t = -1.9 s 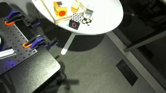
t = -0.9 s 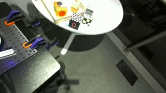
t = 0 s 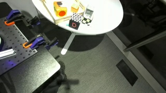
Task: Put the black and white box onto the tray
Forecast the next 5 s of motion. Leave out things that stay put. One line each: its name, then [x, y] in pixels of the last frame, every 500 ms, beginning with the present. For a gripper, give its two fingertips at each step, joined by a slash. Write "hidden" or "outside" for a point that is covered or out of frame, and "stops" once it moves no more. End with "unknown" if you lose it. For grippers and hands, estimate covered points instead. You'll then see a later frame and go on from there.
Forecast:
robot gripper: outside outside outside outside outside outside outside outside [72, 2]/[80, 14] [71, 9]/[79, 19] [71, 13]/[81, 21]

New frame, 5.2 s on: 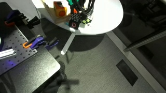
black and white patterned box with a red D: [75, 21] [75, 21] [75, 21] [75, 21] [76, 22] [76, 21] [75, 16] [75, 5] [73, 1] [72, 2] [69, 3]
robot gripper: [72, 14]/[81, 21] [73, 16]/[82, 21] [73, 17]/[81, 22] [74, 19]/[79, 22] [75, 20]/[79, 23] [74, 18]/[78, 20] [74, 12]/[78, 14] outside outside outside outside

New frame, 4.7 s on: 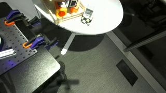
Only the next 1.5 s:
black and white patterned box with a red D: [72, 2] [68, 3] stops

